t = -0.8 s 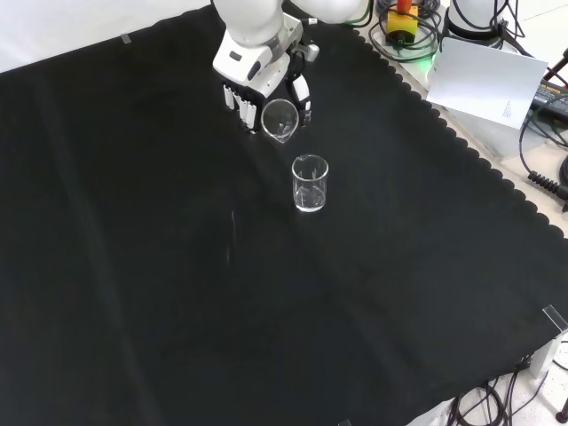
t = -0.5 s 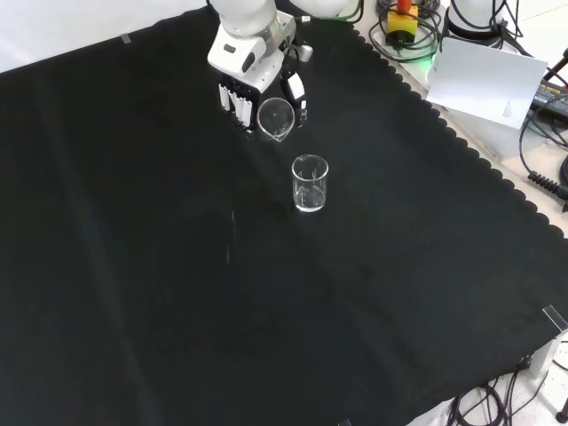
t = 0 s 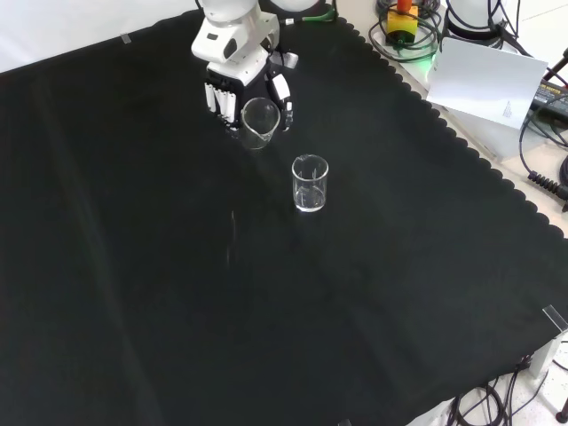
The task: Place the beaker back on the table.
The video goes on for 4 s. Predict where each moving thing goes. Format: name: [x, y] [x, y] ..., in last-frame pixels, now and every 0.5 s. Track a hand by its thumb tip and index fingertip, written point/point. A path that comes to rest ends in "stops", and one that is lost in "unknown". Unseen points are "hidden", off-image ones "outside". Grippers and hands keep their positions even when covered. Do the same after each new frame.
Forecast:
clear glass beaker with spout: [258, 123] [246, 132] [235, 142] [229, 153] [225, 161] [224, 166] [222, 166] [217, 165] [209, 167]
white five-fingered robot hand: [285, 129]/[236, 133] [272, 136]/[224, 139] [261, 145]/[214, 147] [254, 155]/[207, 157] [249, 164]/[203, 167] [248, 170]/[202, 173] [246, 170]/[201, 173] [242, 168]/[195, 173] [235, 166]/[186, 173]

